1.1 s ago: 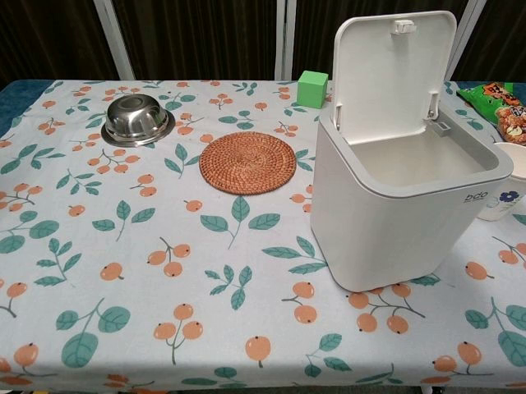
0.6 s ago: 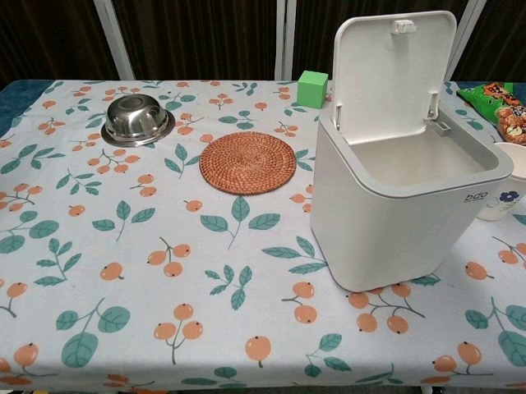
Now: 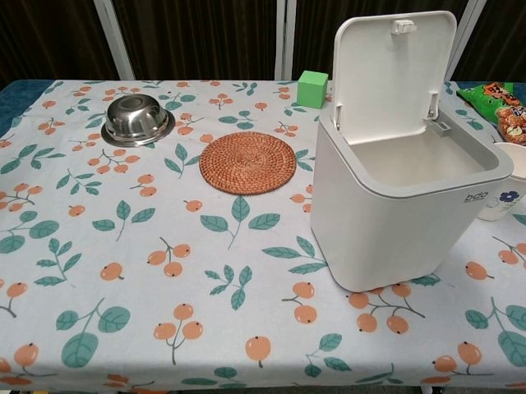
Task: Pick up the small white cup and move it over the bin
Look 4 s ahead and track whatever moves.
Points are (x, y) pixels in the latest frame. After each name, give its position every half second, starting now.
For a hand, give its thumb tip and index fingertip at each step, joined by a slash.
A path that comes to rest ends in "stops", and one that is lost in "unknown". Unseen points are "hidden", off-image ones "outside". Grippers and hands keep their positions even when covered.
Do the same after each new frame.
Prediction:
white paper cup with blue flowers: (505, 181) (505, 181) (505, 183) (507, 182) (514, 148) (513, 56) (456, 84) (397, 193) hidden
black five-fingered robot hand: outside (524, 201)/(475, 123) (515, 212)/(479, 131) (513, 202)/(480, 134) (519, 185)/(485, 141) outside (482, 112)/(410, 43) (491, 145)/(406, 21) outside

